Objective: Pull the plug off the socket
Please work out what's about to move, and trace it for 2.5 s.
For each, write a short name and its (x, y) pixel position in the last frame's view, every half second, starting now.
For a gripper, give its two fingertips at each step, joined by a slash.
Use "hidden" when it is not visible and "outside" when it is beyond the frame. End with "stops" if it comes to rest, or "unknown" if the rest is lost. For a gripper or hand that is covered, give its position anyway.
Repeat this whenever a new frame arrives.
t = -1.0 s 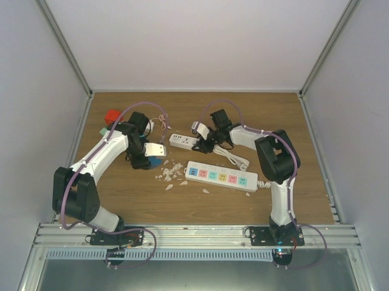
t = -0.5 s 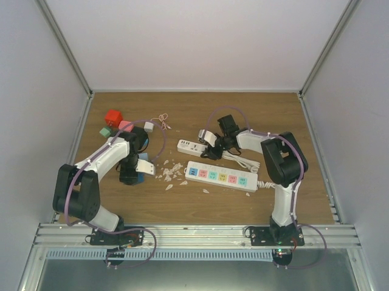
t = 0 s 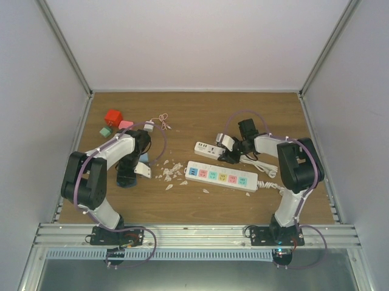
small white power strip: (212, 152) (220, 153) (221, 157) stops
robot's left gripper: (124, 173)/(122, 186) (126, 166)/(125, 185) (134, 135)/(137, 156) (132, 101)/(144, 122) (111, 100)/(129, 110) (113, 121)/(131, 128)
robot's right gripper: (219, 160)/(222, 151) (227, 162)/(230, 153) (227, 162)/(232, 145) (229, 129)/(238, 109) (257, 120)/(276, 105) (266, 135)/(284, 127)

